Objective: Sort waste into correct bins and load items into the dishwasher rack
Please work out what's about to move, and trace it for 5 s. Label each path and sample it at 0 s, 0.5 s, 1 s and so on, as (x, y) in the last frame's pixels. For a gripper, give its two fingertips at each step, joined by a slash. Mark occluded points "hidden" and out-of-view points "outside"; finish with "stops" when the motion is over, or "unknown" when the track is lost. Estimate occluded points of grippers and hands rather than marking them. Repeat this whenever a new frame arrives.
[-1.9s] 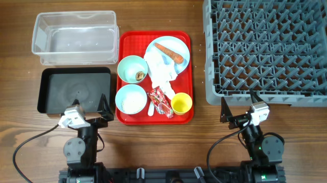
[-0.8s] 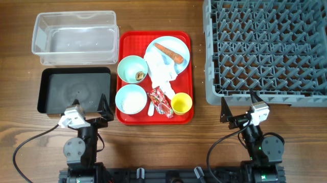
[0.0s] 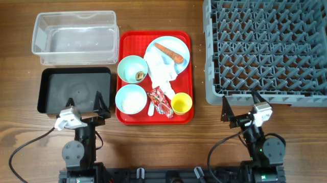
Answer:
green bowl: (132, 69) (132, 69) (132, 69) (132, 69) (132, 69) (133, 68) (105, 73) (71, 78) (66, 70) (135, 62) (130, 70)
brown food scrap: (140, 76) (140, 76) (140, 76) (140, 76) (140, 76) (140, 76) (106, 75) hidden (56, 107) (56, 107) hidden
robot's left gripper: (72, 98)/(98, 92) (46, 62)/(82, 57) (99, 53)/(122, 49) (144, 65)/(155, 69) (146, 70)/(152, 72) (149, 72)/(150, 72) (131, 63)/(131, 63) (66, 66)/(66, 66) (42, 74)/(42, 74) (143, 59)/(143, 59) (129, 73)/(146, 74)
robot's right gripper: (224, 96)/(251, 90) (235, 60)/(272, 45) (211, 41)/(235, 35) (215, 46)/(235, 43) (216, 48)/(235, 45) (217, 53)/(237, 51) (217, 53)/(237, 51) (218, 50)/(237, 48) (218, 47)/(238, 45) stops

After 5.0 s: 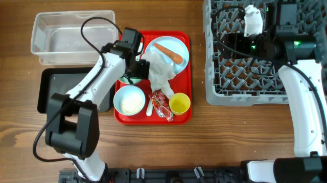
light blue bowl: (129, 100) (129, 101) (122, 100) (93, 82) (88, 75) (87, 72) (107, 81) (127, 91) (140, 98) stops
white rice: (131, 105) (131, 105) (123, 104) (93, 88) (88, 91) (83, 94) stops
robot's left gripper: (129, 73)/(146, 74) (138, 100)/(153, 101) (144, 105)/(144, 105) (98, 71)/(98, 71) (82, 71)/(82, 71) (77, 63)/(77, 63) (79, 63)/(79, 63) (140, 90)/(140, 90) (133, 90)/(153, 90) (43, 67)/(63, 48) (43, 71)/(63, 51)
robot's right gripper: (217, 45)/(238, 43) (217, 44)/(238, 42) (217, 45)/(238, 43) (217, 44)/(238, 43) (217, 45)/(238, 43) (217, 46)/(238, 44) (217, 45)/(238, 43) (217, 44)/(238, 43) (191, 51)/(211, 46) (150, 94)/(163, 88) (155, 91)/(155, 91)

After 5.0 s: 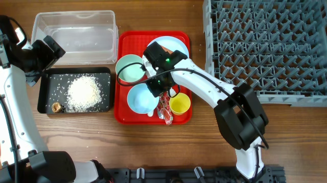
green bowl: (131, 68) (131, 68) (131, 68) (131, 68) (131, 68) (131, 68) (128, 69) (126, 71) (159, 65) (214, 51) (259, 42)
light blue bowl: (143, 99) hidden (262, 5) (240, 17) (235, 25) (232, 28) (232, 28) (232, 28) hidden hidden hidden
robot's right gripper: (155, 91)/(155, 91) (245, 11)/(246, 11) outside (243, 18)/(256, 14) (202, 19)/(227, 11) (134, 81)/(145, 81) (138, 79)/(140, 80) (136, 77)/(136, 77) (230, 29)/(231, 29) (266, 35)/(266, 35) (263, 38)/(264, 37)

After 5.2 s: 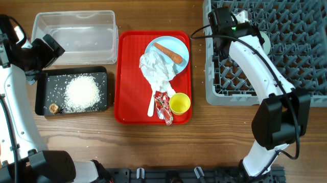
green bowl: (259, 44) (254, 47) (249, 49) hidden hidden hidden (236, 62) stops
large white napkin: (156, 68) (156, 68) (156, 68) (156, 68) (156, 68) (156, 68) (156, 69) (157, 65) (124, 53) (88, 40) (84, 39)
robot's left gripper: (42, 69)/(63, 50) (42, 69)/(63, 49) (42, 69)/(63, 49) (42, 69)/(63, 49) (46, 71)/(66, 51) (102, 50)/(128, 46) (149, 71)/(167, 78) (158, 71)/(158, 71) (104, 18)/(104, 18) (80, 31)/(105, 28) (148, 66)/(170, 73)
robot's right gripper: (262, 41)/(262, 41) (263, 41)/(263, 41) (256, 39)/(256, 39) (222, 61)/(242, 47) (174, 25)/(201, 17) (188, 31)/(207, 32) (223, 34)/(244, 38) (222, 36)/(243, 41) stops

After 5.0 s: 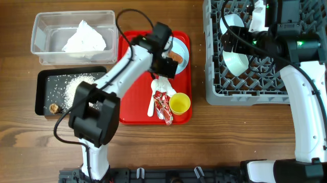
small white napkin: (166, 82) (164, 82) (131, 63) (84, 34) stops
yellow cup: (180, 104) (180, 104) (180, 104) (180, 104) (181, 104) (184, 105) (184, 107) (182, 108) (182, 108) (181, 106) (173, 88)
robot's left gripper: (151, 68)/(172, 73) (160, 81)/(165, 81) (119, 34)/(120, 34) (62, 35)/(86, 25) (138, 93)/(160, 92) (153, 108)/(173, 115) (158, 114)/(165, 117) (151, 93)/(165, 96) (154, 90)/(169, 95) (167, 100)/(175, 103) (167, 70)/(167, 70)
robot's right gripper: (222, 39)/(244, 42) (222, 40)/(244, 43) (222, 39)/(244, 42) (222, 38)/(245, 42) (222, 40)/(245, 43) (222, 41)/(245, 45) (222, 41)/(245, 45) (222, 41)/(245, 45) (222, 42)/(245, 45) (222, 42)/(245, 45) (215, 35)/(237, 38)

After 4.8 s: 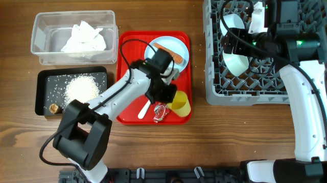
yellow cup: (180, 104) (162, 64) (160, 32) (198, 30) (249, 65) (260, 80) (253, 84) stops
carrot: (169, 53) (169, 53) (169, 53) (169, 53) (169, 53) (169, 53) (169, 53) (169, 53) (166, 55) (125, 54) (70, 76)
robot's left gripper: (172, 101)/(172, 101) (143, 36)/(143, 36) (144, 38)/(144, 38) (142, 39)/(144, 37) (110, 59)/(119, 54) (109, 59)/(117, 55) (117, 55)/(133, 52) (154, 41)/(171, 37) (168, 54)/(171, 52) (135, 35)/(137, 34) (42, 77)/(44, 75)
robot's right gripper: (222, 41)/(244, 44) (180, 30)/(192, 17) (149, 46)/(151, 34) (201, 26)/(207, 22) (250, 69)/(266, 75) (253, 75)/(271, 81) (241, 58)/(266, 67) (238, 54)/(263, 63) stops

